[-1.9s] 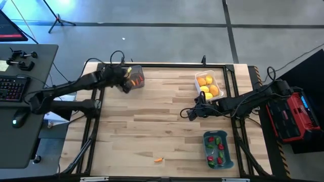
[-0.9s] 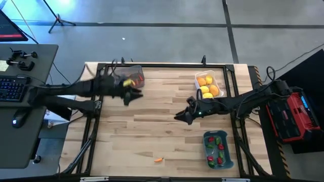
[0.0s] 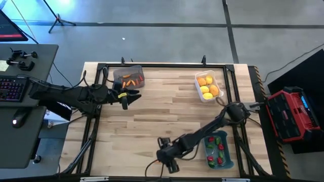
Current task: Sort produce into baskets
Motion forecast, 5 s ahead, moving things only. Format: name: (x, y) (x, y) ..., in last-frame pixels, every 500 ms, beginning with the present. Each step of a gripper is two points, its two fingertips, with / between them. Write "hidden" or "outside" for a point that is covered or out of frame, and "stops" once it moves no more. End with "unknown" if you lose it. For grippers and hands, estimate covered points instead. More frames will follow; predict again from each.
small orange pepper: (158, 160) hidden hidden (173, 101) (152, 81) hidden hidden hidden (136, 79) stops
robot's left gripper: (139, 92)/(141, 95) (139, 92)/(141, 95) (129, 79)/(129, 82) (131, 74)/(133, 77) (132, 69)/(134, 71) (132, 70)/(134, 71) (134, 71)/(136, 74) (118, 67)/(118, 72) (121, 80)/(120, 84) (126, 93)/(126, 93) (126, 91)/(126, 91)
robot's right gripper: (164, 163)/(162, 155) (161, 161)/(159, 156) (169, 131)/(169, 131) (173, 101)/(173, 101) (146, 80)/(146, 80) (133, 77)/(133, 77) (131, 75)/(136, 74) (143, 67)/(144, 66) (181, 85)/(181, 84) (192, 92)/(192, 92) (196, 109)/(196, 109)

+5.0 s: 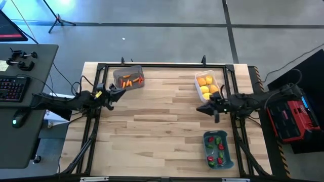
robot's left gripper: (126, 91)/(126, 91) (127, 91)/(127, 91) (127, 91)/(127, 91) (126, 91)/(126, 91) (120, 89)/(120, 89) (122, 91)/(122, 91) (127, 100)/(127, 100) stops
robot's right gripper: (196, 109)/(196, 109) (208, 104)/(208, 104) (204, 102)/(204, 102) stops

